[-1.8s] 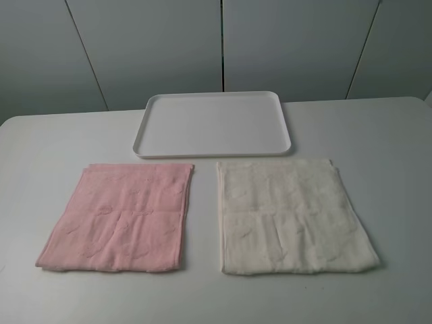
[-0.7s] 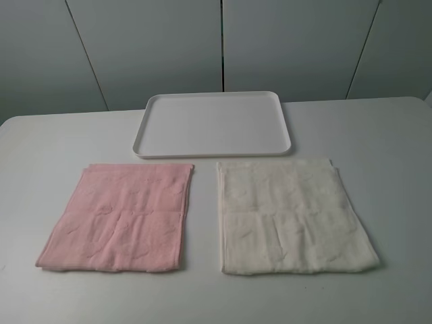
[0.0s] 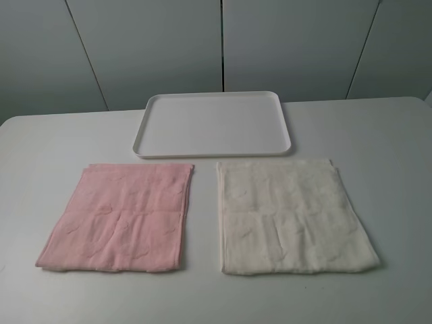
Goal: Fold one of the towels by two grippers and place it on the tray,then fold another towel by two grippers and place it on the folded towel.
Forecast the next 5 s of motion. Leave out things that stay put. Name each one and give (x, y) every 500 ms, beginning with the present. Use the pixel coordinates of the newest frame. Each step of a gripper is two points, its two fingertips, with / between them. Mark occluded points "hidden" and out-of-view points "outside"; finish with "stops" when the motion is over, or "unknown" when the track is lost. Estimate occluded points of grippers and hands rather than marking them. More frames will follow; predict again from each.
left gripper: outside outside outside outside (172, 161)/(146, 148) (208, 228)/(197, 208) (215, 247)/(209, 224) stops
right gripper: outside outside outside outside (352, 84)/(406, 83) (366, 129)/(414, 120) (361, 156)/(379, 194) (359, 203)/(379, 258) (366, 235)/(392, 293) (369, 248)/(397, 306) (367, 251)/(396, 309)

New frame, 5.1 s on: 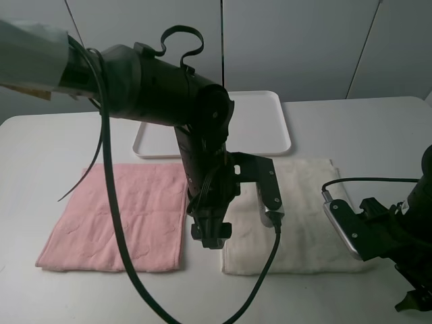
cream towel: (290, 217) (290, 217) (290, 217) (290, 216) (290, 215) (290, 214) (290, 212) (293, 214) (295, 212) (298, 193) (300, 186)
left gripper: (215, 248)/(210, 225) (228, 282)/(225, 250) (233, 315)/(230, 269) (235, 319)/(232, 271) (238, 314)/(233, 269) (240, 304)/(233, 264) (236, 281)/(232, 262) (232, 266)/(230, 261) (234, 259)/(232, 254) (244, 215)/(241, 210) (244, 193)/(241, 189)
right gripper: (367, 251)/(396, 309) (367, 251)/(396, 307) (367, 250)/(396, 305) (367, 250)/(396, 305) (366, 249)/(394, 304) (365, 248)/(392, 302) (361, 244)/(381, 290) (361, 247)/(367, 261) (363, 242)/(365, 252) (364, 202)/(366, 209) (359, 183)/(361, 188)

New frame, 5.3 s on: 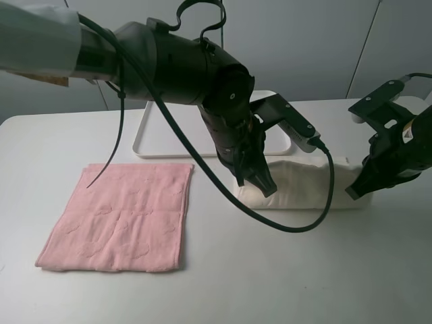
left gripper: (242, 186)/(239, 182) (236, 176)/(233, 172) (239, 184)/(228, 173) (238, 180)/(211, 162) (233, 172)/(197, 158) (237, 179)/(199, 168) (240, 184)/(204, 174) (241, 182)/(205, 171) (241, 184)/(206, 173) (241, 186)/(206, 174) (240, 187)/(206, 175)
right gripper: (355, 177)/(358, 182) (348, 166)/(351, 171) (341, 162)/(349, 173) (333, 151)/(347, 166) (338, 134)/(369, 136) (346, 133)/(397, 126) (345, 148)/(394, 141) (342, 164)/(389, 156) (341, 169)/(387, 162) (340, 175)/(384, 167) (336, 181)/(379, 174)

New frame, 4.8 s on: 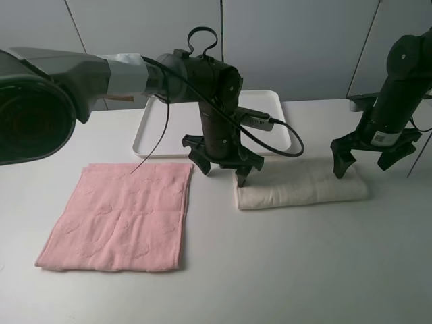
cream towel: (300, 182) (300, 182) (300, 182) (299, 182) (297, 182) (295, 180) (281, 178) (270, 180) (268, 180) stops
left gripper: (240, 187)/(206, 175) (240, 188)/(205, 175) (240, 188)/(205, 176) (240, 188)/(205, 176) (239, 188)/(205, 176) (239, 188)/(205, 176) (239, 188)/(205, 176) (238, 188)/(205, 176) (237, 188)/(203, 175) (240, 173)/(205, 163) (245, 139)/(211, 132)
right gripper: (339, 178)/(383, 170) (331, 184)/(374, 179) (335, 183)/(363, 177) (336, 184)/(352, 177) (335, 179)/(347, 172) (332, 170)/(345, 164) (302, 154)/(315, 152) (277, 162)/(289, 164) (271, 165)/(282, 169) (271, 167)/(281, 171) (266, 162)/(278, 169)

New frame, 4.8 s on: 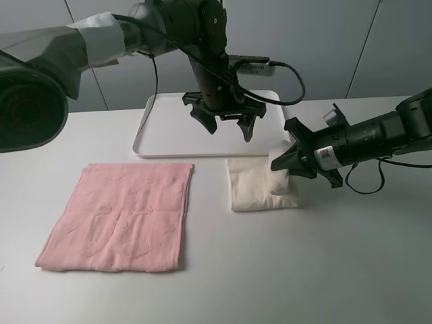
cream towel: (265, 180) (263, 181) (261, 181) (261, 180) (261, 180) (259, 180) (254, 180) (249, 164) (237, 123) (206, 88) (186, 66)
left gripper: (248, 142)/(213, 134) (240, 134)/(206, 127) (233, 127)/(200, 121) (232, 128)/(198, 122) (232, 127)/(199, 123) (233, 127)/(200, 123) (238, 125)/(206, 123) (232, 110)/(201, 108) (191, 91)/(160, 92) (140, 98)/(110, 101) (131, 99)/(101, 101)
right gripper: (271, 167)/(281, 171) (254, 153)/(271, 166) (237, 138)/(261, 161) (263, 144)/(289, 163) (279, 160)/(302, 177) (271, 175)/(289, 184) (266, 181)/(278, 182) (261, 159)/(273, 160) (247, 113)/(259, 114) (216, 78)/(227, 80) (198, 59)/(209, 65)

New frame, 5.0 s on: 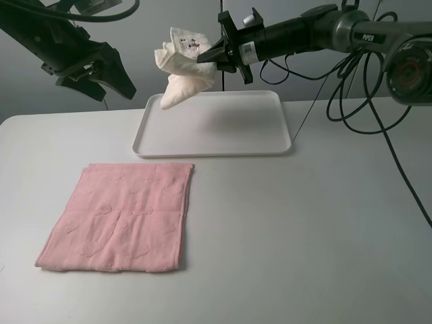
cream towel: (186, 66) (208, 117) (208, 119) (208, 118) (208, 118) (208, 118) (208, 118) (208, 118) (208, 118) (208, 118) hidden
left gripper: (131, 99)/(101, 101) (132, 99)/(102, 101) (132, 99)/(102, 101) (127, 109)/(98, 109) (94, 157)/(79, 140) (61, 205)/(59, 172) (36, 248)/(45, 202) (33, 276)/(48, 230) (34, 288)/(51, 242) stops
right gripper: (198, 59)/(209, 65) (219, 115)/(229, 118) (212, 101)/(236, 114) (237, 62)/(265, 64) (211, 117)/(229, 126) (185, 172)/(193, 187) (165, 218)/(164, 241) (161, 239)/(160, 271) (160, 249)/(158, 285) (163, 253)/(162, 291) (167, 258)/(167, 297)

